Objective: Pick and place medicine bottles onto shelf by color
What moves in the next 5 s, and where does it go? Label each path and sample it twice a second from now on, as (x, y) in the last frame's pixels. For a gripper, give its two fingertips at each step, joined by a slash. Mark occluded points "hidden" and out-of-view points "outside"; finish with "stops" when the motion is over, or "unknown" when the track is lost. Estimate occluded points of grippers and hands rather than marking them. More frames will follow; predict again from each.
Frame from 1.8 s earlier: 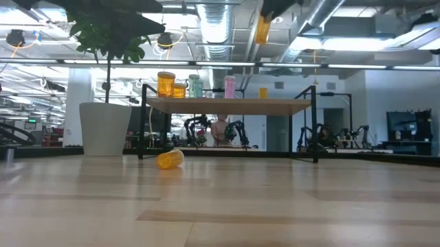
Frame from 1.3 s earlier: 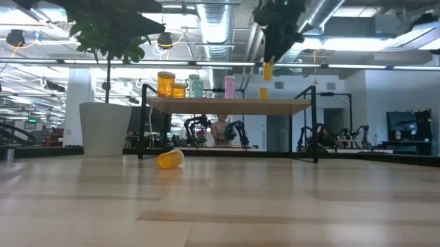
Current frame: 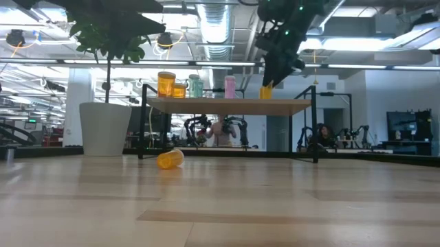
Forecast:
robot's left gripper: (165, 28)/(162, 11) (165, 29)/(162, 11) (165, 29)/(163, 12) (165, 29)/(163, 12) (165, 29)/(163, 12) (165, 30)/(163, 12) (166, 109)/(169, 97) (176, 138)/(185, 128) (157, 153)/(170, 151) (158, 152)/(169, 148) (156, 144)/(167, 139)
robot's right gripper: (264, 88)/(270, 89) (263, 91)/(268, 93) (258, 89)/(264, 90) (257, 88)/(264, 91) (259, 83)/(268, 86) (283, 47)/(293, 54) outside/(315, 11) outside/(317, 7) outside/(315, 10) stops

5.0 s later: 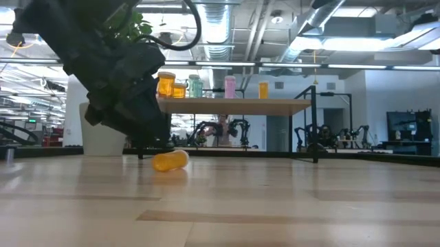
orange pill bottle with white cap: (170, 161) (169, 161) (177, 161) (199, 156) (225, 123) hidden hidden hidden hidden hidden hidden
robot's left gripper: (156, 144)/(167, 139) (160, 138)/(170, 132) (161, 150)/(172, 147) (174, 174)/(187, 178) (204, 139)/(207, 140) (176, 7)/outside outside outside outside outside outside
robot's right gripper: outside/(314, 9) outside/(314, 9) outside/(313, 9) outside/(313, 9) outside outside outside outside outside outside outside

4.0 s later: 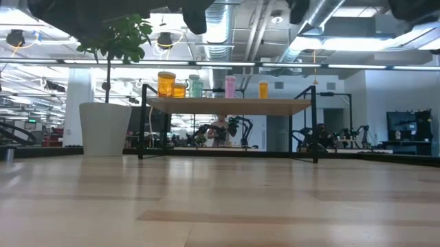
orange pill bottle with white cap: hidden hidden hidden hidden hidden (243, 11) (257, 54) (269, 66) (271, 78) (271, 83) (264, 72)
robot's left gripper: outside outside outside outside (247, 8)/outside (226, 67)/(238, 61) (211, 59)/(221, 49) (212, 55)/(223, 44) (211, 58)/(221, 47) (211, 57)/(222, 46) (212, 55)/(223, 43)
robot's right gripper: outside outside outside outside outside outside (250, 47)/(256, 52) (262, 50)/(268, 56) (265, 66)/(272, 70) (264, 71)/(271, 75) (262, 68)/(268, 73)

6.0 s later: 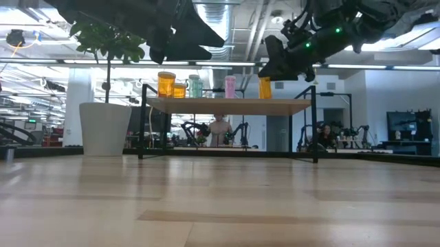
robot's left gripper: (212, 56)/(223, 44) (212, 56)/(223, 44) (212, 56)/(223, 44) (211, 59)/(221, 49) outside outside outside (100, 19)/(100, 19) (106, 29)/(106, 29) (102, 31)/(102, 31) (106, 46)/(106, 46)
robot's right gripper: (257, 76)/(264, 79) (258, 78)/(266, 81) (257, 77)/(266, 81) (259, 53)/(268, 61) (298, 22)/(296, 31) (338, 25)/(335, 29) (352, 46)/(349, 50) (351, 50)/(347, 53) (348, 60)/(348, 60) (350, 60)/(347, 63) (349, 61)/(347, 64)

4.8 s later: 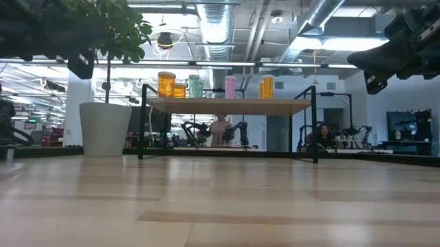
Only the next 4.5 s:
robot's left gripper: (105, 33)/(105, 33) (104, 58)/(104, 58) stops

